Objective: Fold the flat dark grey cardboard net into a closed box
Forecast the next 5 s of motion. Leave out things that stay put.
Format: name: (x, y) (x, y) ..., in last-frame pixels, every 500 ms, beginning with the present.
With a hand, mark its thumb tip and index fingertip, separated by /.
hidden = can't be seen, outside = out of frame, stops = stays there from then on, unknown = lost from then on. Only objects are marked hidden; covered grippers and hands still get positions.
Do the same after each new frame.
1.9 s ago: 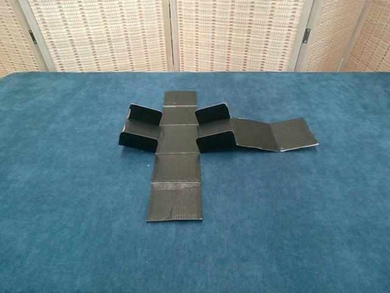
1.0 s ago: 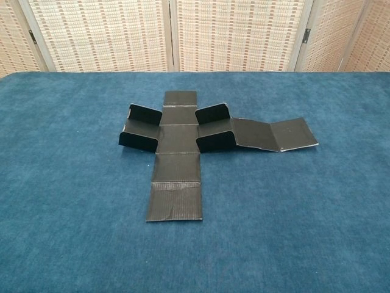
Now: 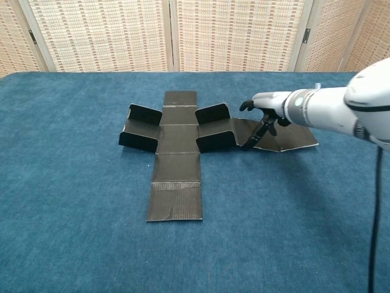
dark grey cardboard box net: (199, 145) (199, 145) (199, 145) (198, 158) (195, 174) (190, 183) (187, 186) (189, 179) (183, 177) (175, 173) (175, 173)
left robot hand: outside outside outside outside (43, 147)/(66, 96) (76, 164)/(104, 107) (107, 173)/(138, 111) (134, 174)/(158, 109) (141, 184)/(163, 123) (143, 195)/(161, 137) (146, 197)/(162, 146)
right robot hand: (243, 149)/(241, 110) (242, 152)/(239, 114) (242, 154)/(238, 117) (246, 155)/(236, 119) (244, 160)/(229, 120) (242, 165)/(224, 124) (236, 166)/(217, 125) (222, 160)/(189, 121) (215, 151)/(168, 120) (205, 149)/(147, 123) (202, 150)/(141, 125)

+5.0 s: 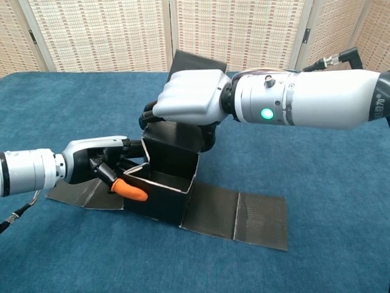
dark grey cardboard box net: (174, 173) (178, 178) (160, 132) (107, 57) (105, 40) (116, 57) (130, 86) (136, 121) (142, 155) (151, 175) (152, 181)
left robot hand: (146, 197)/(162, 146) (145, 198)/(162, 146) (120, 151)/(136, 111) (81, 56)/(94, 44) (71, 17)/(91, 23) (83, 52)/(98, 47) (100, 99)/(116, 78) (115, 140)/(133, 107) (130, 183)/(148, 134) (139, 212)/(157, 152) (141, 219)/(160, 155)
right robot hand: (202, 150)/(141, 126) (200, 146)/(141, 110) (251, 76)/(271, 49) (308, 47)/(344, 34) (247, 46)/(288, 37) (195, 31)/(217, 10) (169, 66)/(153, 14) (170, 119)/(137, 67) (180, 164)/(132, 116) (184, 192)/(130, 151) (194, 197)/(136, 156)

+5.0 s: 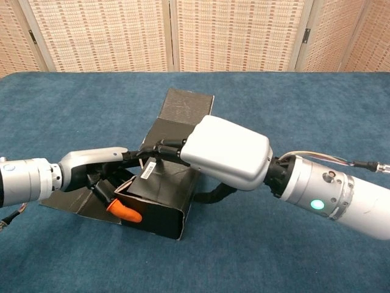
dark grey cardboard box net: (152, 181) (154, 181) (158, 184) (161, 185) (166, 184) (168, 184) (171, 181) (174, 179) (181, 178) stops
left robot hand: (141, 219)/(160, 156) (141, 221)/(161, 156) (140, 221)/(162, 157) (140, 220)/(163, 156) (143, 218)/(166, 156) (146, 217)/(168, 155) (150, 214)/(171, 153) (154, 210)/(172, 150) (161, 207)/(175, 149) (167, 208)/(180, 153) (168, 206)/(181, 153)
right robot hand: (194, 198)/(136, 156) (202, 200)/(144, 157) (193, 203)/(133, 161) (187, 208)/(125, 165) (187, 212)/(133, 170) (190, 210)/(140, 175) (198, 202)/(150, 169) (198, 196)/(151, 164) (210, 199)/(155, 163) (214, 200)/(164, 162) (217, 200)/(166, 162)

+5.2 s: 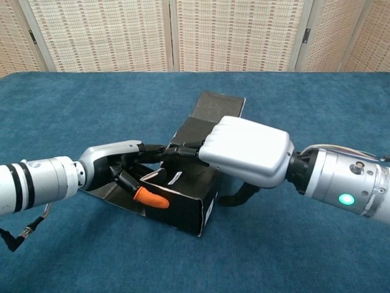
dark grey cardboard box net: (183, 176) (185, 174) (185, 175) (184, 175) (181, 170) (177, 165) (176, 165) (175, 164) (169, 160) (161, 154) (159, 151)
left robot hand: (168, 204)/(179, 152) (169, 208)/(179, 152) (170, 208)/(179, 153) (170, 208)/(179, 153) (169, 201)/(175, 149) (160, 186)/(165, 126) (128, 161)/(134, 94) (113, 150)/(119, 83) (109, 151)/(116, 84) (107, 153)/(115, 86) (104, 154)/(113, 89)
right robot hand: (219, 201)/(163, 162) (211, 199)/(166, 171) (211, 203)/(173, 182) (213, 205)/(185, 185) (220, 194)/(192, 174) (243, 182)/(183, 139) (273, 194)/(239, 126) (243, 207)/(238, 146) (204, 200)/(209, 147) (197, 189)/(206, 141) (172, 186)/(190, 140)

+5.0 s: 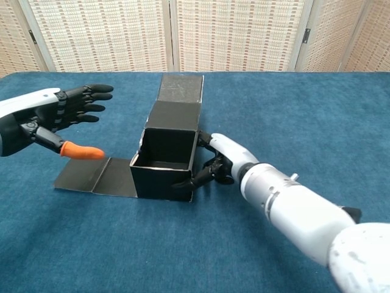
dark grey cardboard box net: (159, 151) (163, 114) (170, 86) (171, 98) (168, 121) (169, 141) (174, 150) (175, 151) (173, 153) (171, 158) (170, 154)
left robot hand: (104, 154)/(113, 89) (94, 169)/(110, 119) (105, 186)/(130, 158) (114, 136)/(138, 108) (117, 110)/(139, 80) (130, 135)/(153, 110) (142, 159)/(165, 145) (142, 169)/(162, 155) (138, 178)/(152, 160) (136, 186)/(152, 170) (134, 180)/(152, 159)
right robot hand: (172, 186)/(190, 140) (170, 139)/(190, 114) (179, 104)/(199, 91) (189, 120)/(207, 102) (184, 147)/(198, 116) (183, 172)/(195, 133) (186, 185)/(196, 142) (187, 188)/(196, 144) (187, 190)/(195, 145) (186, 194)/(192, 147) (185, 190)/(193, 144)

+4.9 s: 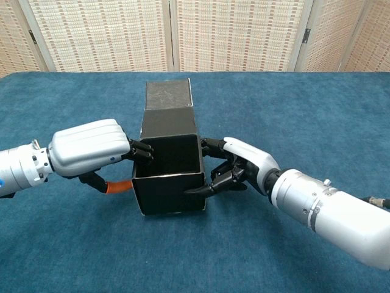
dark grey cardboard box net: (169, 156) (175, 146) (166, 141) (166, 144) (166, 145) (167, 145) (169, 139) (168, 125) (169, 107) (154, 117) (145, 168)
left robot hand: (134, 184)/(149, 166) (132, 167)/(165, 132) (117, 144)/(147, 91) (106, 160)/(132, 99) (116, 177)/(139, 125) (137, 180)/(152, 133) (151, 174)/(160, 129) (151, 165)/(157, 122) (145, 157)/(152, 103) (135, 168)/(144, 118) (129, 182)/(140, 136)
right robot hand: (185, 192)/(192, 145) (187, 182)/(197, 138) (177, 186)/(190, 134) (190, 193)/(199, 137) (230, 137)/(234, 76) (254, 108)/(254, 49) (259, 116)/(258, 70) (260, 135)/(260, 114) (198, 92)/(208, 71) (174, 81)/(171, 52) (150, 140)/(152, 119)

